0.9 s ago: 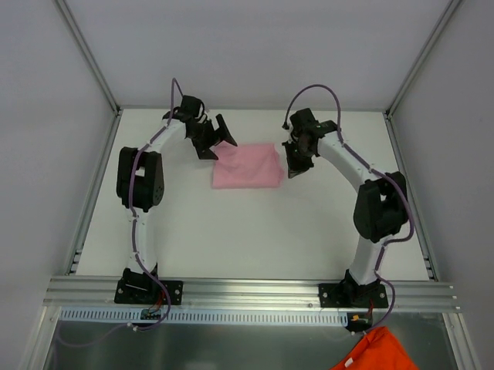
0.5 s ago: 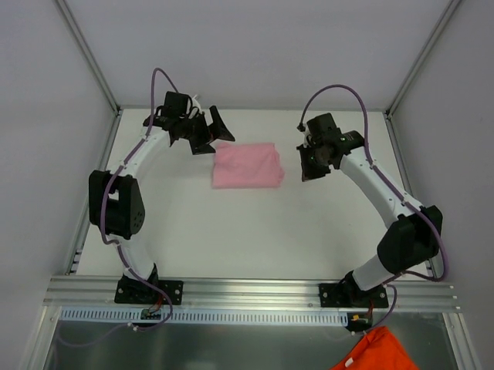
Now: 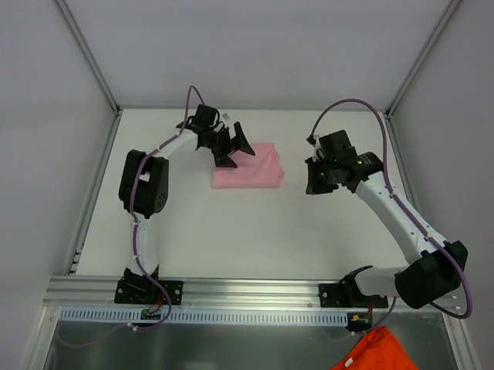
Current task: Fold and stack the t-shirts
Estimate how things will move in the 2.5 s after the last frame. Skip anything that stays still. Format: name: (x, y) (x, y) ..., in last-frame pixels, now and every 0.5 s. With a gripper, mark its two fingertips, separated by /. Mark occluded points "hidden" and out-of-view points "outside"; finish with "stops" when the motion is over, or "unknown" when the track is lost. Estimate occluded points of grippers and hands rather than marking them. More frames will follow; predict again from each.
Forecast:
folded pink t-shirt: (247, 166) (246, 170) (243, 182) (242, 191) stops
robot's left gripper: (238, 165)/(255, 153) (252, 169)/(268, 157) (245, 190)/(263, 179) (250, 163)/(270, 154) (215, 171)/(238, 161) (201, 197)/(225, 187)
robot's right gripper: (308, 191)/(308, 191) (313, 202)/(313, 202) (325, 188)/(325, 188) (316, 209)/(316, 209) (319, 214)/(319, 214) (309, 213)/(336, 209)

